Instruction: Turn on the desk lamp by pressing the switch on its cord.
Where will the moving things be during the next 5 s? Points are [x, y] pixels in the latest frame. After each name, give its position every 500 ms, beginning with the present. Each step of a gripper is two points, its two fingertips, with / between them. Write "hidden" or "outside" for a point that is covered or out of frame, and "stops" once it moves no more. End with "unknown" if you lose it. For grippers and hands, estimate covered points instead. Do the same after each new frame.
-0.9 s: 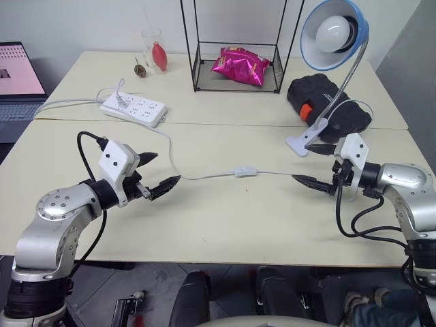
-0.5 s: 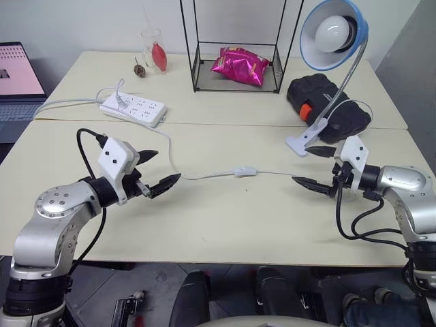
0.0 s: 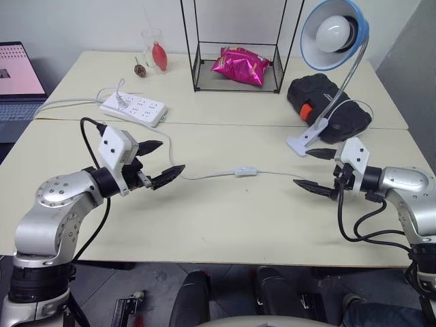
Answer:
white inline cord switch: [245, 172] [245, 172] [245, 172] [245, 171] [247, 171] [250, 163] [250, 158] [248, 157] [247, 155] [248, 153] [248, 151]
left gripper: [163, 142]/[185, 166] [212, 151]/[226, 174] [222, 157]/[234, 176] [233, 163]/[243, 178] [240, 166]/[246, 177] [243, 159]/[248, 169] [243, 155]/[249, 164] [241, 154]/[248, 164] stops
right gripper: [305, 152]/[293, 180] [302, 159]/[288, 186] [304, 166]/[289, 194] [306, 173]/[290, 201] [302, 179]/[286, 207] [273, 187]/[256, 198] [255, 170]/[245, 165] [250, 155]/[246, 143] [248, 154]/[245, 143] [246, 154]/[244, 150] [245, 154]/[243, 149]

